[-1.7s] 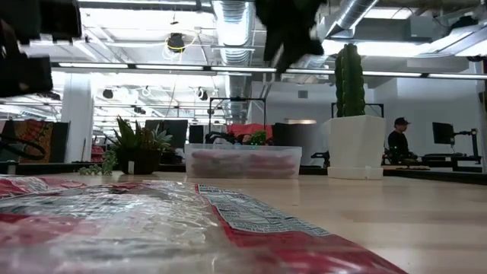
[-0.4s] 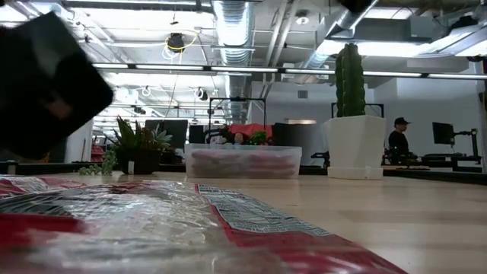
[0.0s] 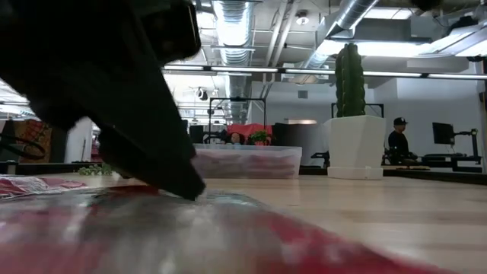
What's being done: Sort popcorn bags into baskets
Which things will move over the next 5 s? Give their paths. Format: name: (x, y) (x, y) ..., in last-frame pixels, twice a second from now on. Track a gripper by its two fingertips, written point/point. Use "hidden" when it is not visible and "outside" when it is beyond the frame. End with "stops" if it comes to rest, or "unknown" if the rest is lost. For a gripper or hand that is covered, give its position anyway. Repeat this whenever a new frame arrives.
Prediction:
red popcorn bag: (186, 236) (259, 203) (280, 190) (280, 190) (280, 190) (280, 190) (280, 190) (280, 190) (272, 190) (245, 191) (220, 190)
red popcorn bag: (27, 188) (27, 188) (27, 188) (27, 188) (27, 188) (27, 188) (26, 190) (46, 190) (61, 188) (51, 187) (48, 187)
robot's left gripper: (207, 180)/(197, 134) (235, 196)/(247, 189) (264, 110)/(276, 78) (202, 78)/(212, 30) (180, 89)/(189, 41) (176, 108)/(187, 63) (198, 157)/(214, 108) (231, 177)/(253, 133) (272, 185)/(295, 141) (206, 173)/(229, 150) (168, 179)/(192, 162)
robot's right gripper: outside outside/(373, 18) (366, 82)/(389, 124) (329, 117)/(351, 150) (285, 39)/(292, 100) (310, 109)/(327, 157) (309, 137)/(332, 170) (297, 159)/(323, 193) stops

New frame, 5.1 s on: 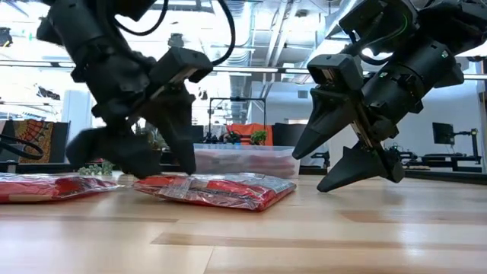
red popcorn bag: (217, 190) (277, 192) (278, 192) (289, 191) (306, 189) (308, 187) (310, 153) (296, 110) (281, 107) (275, 124) (269, 142)
red popcorn bag: (47, 187) (47, 187) (63, 184) (69, 184) (76, 183) (80, 184) (90, 185) (95, 185) stops
robot's left gripper: (171, 184)/(196, 166) (231, 192)/(255, 161) (242, 188)/(265, 162) (247, 185)/(270, 158) (255, 179)/(277, 153) (256, 178)/(278, 152) (278, 149)/(297, 118) (280, 101)/(293, 75) (247, 103)/(258, 86) (234, 117)/(244, 104) (233, 113)/(242, 98)
robot's right gripper: (297, 159)/(323, 194) (294, 157)/(323, 193) (308, 166)/(341, 202) (287, 156)/(320, 191) (283, 164)/(312, 191) (285, 185)/(294, 192) (292, 165)/(293, 165) (288, 115)/(288, 115) (274, 96)/(274, 97) (264, 130)/(265, 131) (270, 131)/(272, 131)

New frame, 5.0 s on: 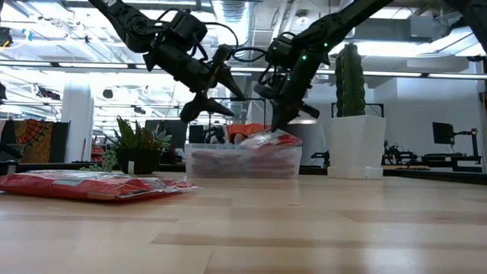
red popcorn bag: (95, 185) (95, 185) (95, 185) (98, 185) (102, 185) (109, 185) (112, 184) (133, 169) (166, 146) (187, 160) (187, 175)
robot's left gripper: (233, 113)/(242, 98) (207, 85)/(216, 68) (111, 99)/(124, 76) (39, 130)/(51, 111) (20, 197)/(28, 189) (57, 211)/(63, 205) (71, 207)/(78, 201) (80, 184)/(86, 178) (128, 123)/(132, 116) (165, 80)/(168, 74) (137, 105)/(140, 100)
robot's right gripper: (270, 131)/(272, 131) (265, 124)/(279, 128) (230, 77)/(242, 90) (159, 121)/(178, 139) (145, 147)/(165, 164) (149, 176)/(170, 186) (158, 188)/(166, 192) (168, 178)/(168, 178) (175, 108)/(175, 108) (196, 88)/(196, 88) (229, 135)/(239, 141)

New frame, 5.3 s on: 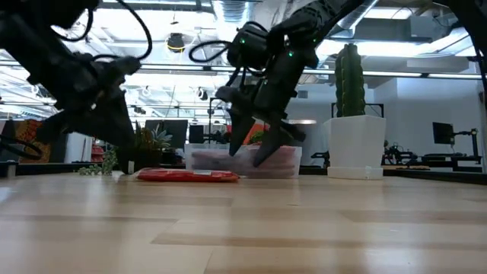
red popcorn bag: (187, 175) (199, 176) (210, 170) (212, 144) (215, 119) (220, 97) (225, 108) (224, 113) (220, 130) (219, 152) (219, 152)
robot's left gripper: (134, 141)/(138, 137) (145, 167)/(150, 164) (159, 186)/(163, 182) (162, 180)/(166, 176) (161, 133)/(165, 125) (164, 75)/(166, 66) (162, 75)/(164, 65) (182, 87)/(185, 79) (184, 88)/(186, 80) (185, 89)/(188, 82) (187, 5)/outside
robot's right gripper: (230, 153)/(254, 164) (225, 158)/(252, 171) (220, 169)/(247, 183) (226, 168)/(228, 169) (220, 108)/(220, 108) (239, 80)/(239, 80) (244, 90)/(244, 90) (242, 94)/(242, 95) (238, 107)/(238, 108) (230, 103)/(230, 101) (253, 17)/(254, 24)

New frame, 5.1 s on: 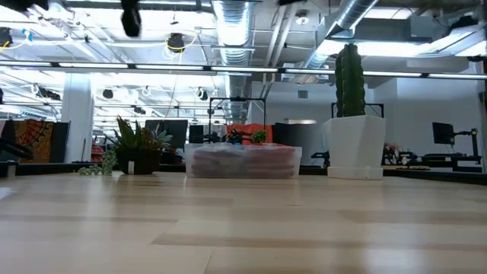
robot's left gripper: outside (120, 9)/(119, 3) (128, 34)/(127, 28) (125, 27)/(123, 21) (130, 54)/(129, 49) (130, 60)/(128, 54) (129, 65)/(128, 59) (127, 77)/(126, 72) stops
robot's right gripper: (273, 0)/(272, 9) outside outside/(344, 0) outside/(388, 3) (398, 5)/(390, 26) (382, 42)/(376, 62) (380, 62)/(374, 81) stops

